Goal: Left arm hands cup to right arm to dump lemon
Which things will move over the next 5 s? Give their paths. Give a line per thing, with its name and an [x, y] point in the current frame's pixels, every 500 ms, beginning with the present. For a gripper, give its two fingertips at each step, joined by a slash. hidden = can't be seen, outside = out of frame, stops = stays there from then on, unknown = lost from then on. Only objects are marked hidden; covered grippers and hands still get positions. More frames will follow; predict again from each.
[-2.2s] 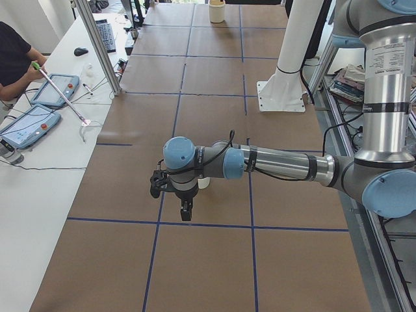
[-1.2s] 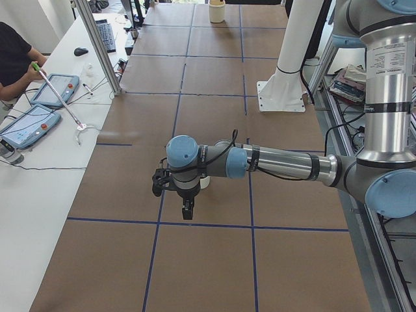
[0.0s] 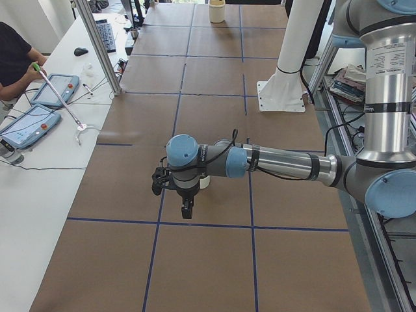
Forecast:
white mug: [200, 178] [200, 178] [200, 178] [200, 178] [200, 178] [198, 167] [194, 131] [190, 102] [187, 85] [185, 69] [186, 63]
robot's left gripper: [189, 215]/[192, 192] [187, 206]/[192, 185] [192, 193]/[195, 173] [200, 190]/[200, 172] [202, 189]/[203, 173] [202, 179]/[202, 177] [192, 146]/[192, 145] [197, 101]/[197, 101] [194, 82]/[194, 81] [190, 70]/[190, 70] [193, 63]/[192, 62]
robot's right gripper: [221, 2]/outside [221, 2]/outside [221, 3]/outside [221, 3]/outside [220, 3]/outside [218, 4]/[216, 1] [208, 6]/[204, 3] [195, 17]/[191, 10] [195, 32]/[192, 22] [206, 45]/[201, 37] [213, 55]/[207, 47]

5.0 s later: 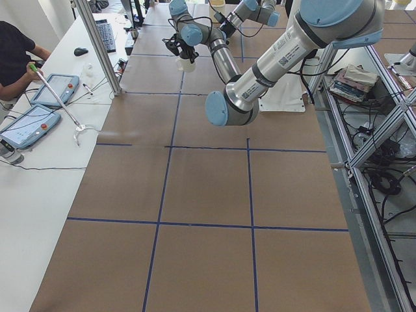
white mug: [186, 63] [190, 61] [194, 59] [199, 57] [201, 57] [203, 56] [205, 55] [205, 55] hidden hidden hidden
robot's left gripper: [192, 63]/[192, 63] [198, 59]/[198, 58] [203, 58]/[203, 58] [206, 57]/[205, 57] [208, 56]/[207, 56] [212, 56]/[211, 56] [213, 55]/[212, 55] [215, 54]/[211, 51] [215, 50]/[205, 40] [214, 52]/[204, 42] [215, 56]/[205, 46]
robot's right gripper: [213, 55]/[208, 47] [212, 59]/[205, 51] [211, 59]/[205, 51] [211, 60]/[205, 51] [211, 60]/[205, 51] [211, 61]/[205, 51] [210, 61]/[205, 52] [210, 61]/[205, 52] [211, 58]/[206, 50] [213, 42]/[209, 37] [207, 29]/[204, 25]

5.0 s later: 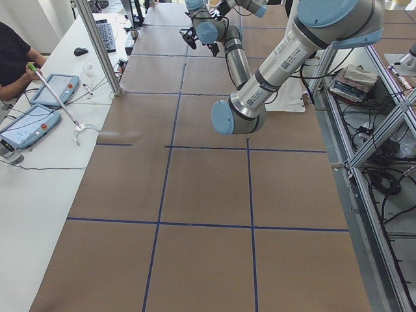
robot's left gripper: [215, 56]/[205, 46] [215, 57]/[205, 48] [214, 58]/[204, 48] [213, 58]/[203, 48] [212, 57]/[201, 47] [211, 59]/[201, 49] [211, 60]/[200, 50] [209, 60]/[198, 50] [207, 60]/[197, 49] stops
robot's right gripper: [207, 30]/[204, 25] [207, 20]/[204, 17] [206, 9]/[205, 8] outside/[210, 3] outside outside outside outside outside outside outside

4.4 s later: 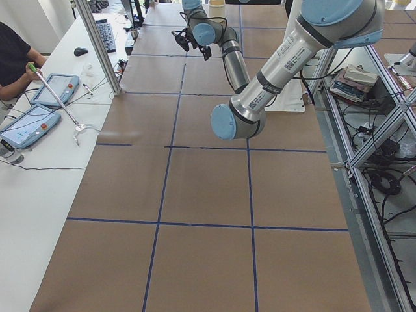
white mug: hidden hidden hidden hidden hidden [178, 7] [177, 26] [181, 49] [187, 54] [193, 59] [199, 64]
robot's left gripper: [206, 60]/[196, 50] [205, 61]/[195, 51] [205, 61]/[195, 50] [206, 61]/[196, 51] [206, 62]/[196, 51] [204, 62]/[193, 50] [202, 57]/[193, 45] [200, 54]/[191, 41] [204, 54]/[195, 44] [205, 60]/[198, 50] [207, 64]/[202, 54]
robot's right gripper: outside outside outside outside outside [180, 7]/[182, 13] [175, 32]/[174, 31] [183, 55]/[181, 49] [197, 67]/[194, 58] [202, 69]/[198, 60] [203, 70]/[199, 60]

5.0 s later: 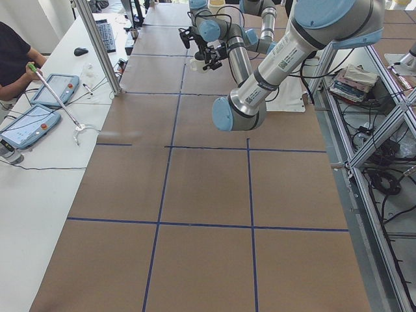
white mug: [199, 64] [200, 63] [201, 63] [201, 61] [201, 60] [202, 72] [202, 88] [203, 116] [204, 144] [205, 169] [204, 173]
robot's left gripper: [207, 63]/[202, 54] [207, 65]/[203, 57] [207, 64]/[205, 60] [207, 63]/[206, 62] [206, 61]/[206, 61] [205, 65]/[204, 64] [205, 90]/[205, 90] [202, 126]/[202, 125] [200, 161]/[200, 161] [207, 174]/[206, 173] [203, 181]/[203, 180]
robot's right gripper: [203, 70]/[199, 60] [204, 69]/[200, 59] [206, 69]/[201, 59] [208, 70]/[203, 59] [211, 73]/[205, 62] [209, 72]/[204, 61] [201, 64]/[195, 55] [186, 45]/[180, 37] [182, 21]/[178, 17] [188, 13]/[185, 9] [189, 10]/[186, 7]

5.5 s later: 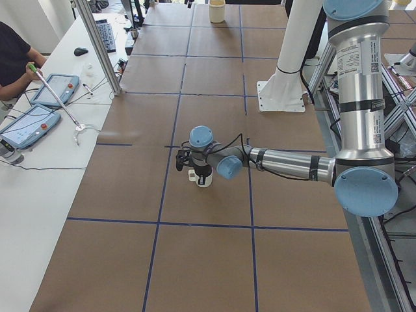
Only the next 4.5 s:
robot's left gripper: [203, 181]/[203, 180] [201, 182]/[204, 168] [190, 179]/[194, 159] [190, 204]/[194, 182] [204, 216]/[205, 192] [215, 226]/[216, 202] [214, 222]/[216, 199] [214, 222]/[216, 198] [213, 220]/[215, 197] [208, 222]/[210, 198]
robot's right gripper: [190, 9]/[186, 6] [193, 9]/[190, 5] [204, 8]/[202, 5] [213, 5]/[211, 1] [219, 2]/outside [221, 2]/outside [222, 3]/outside stops

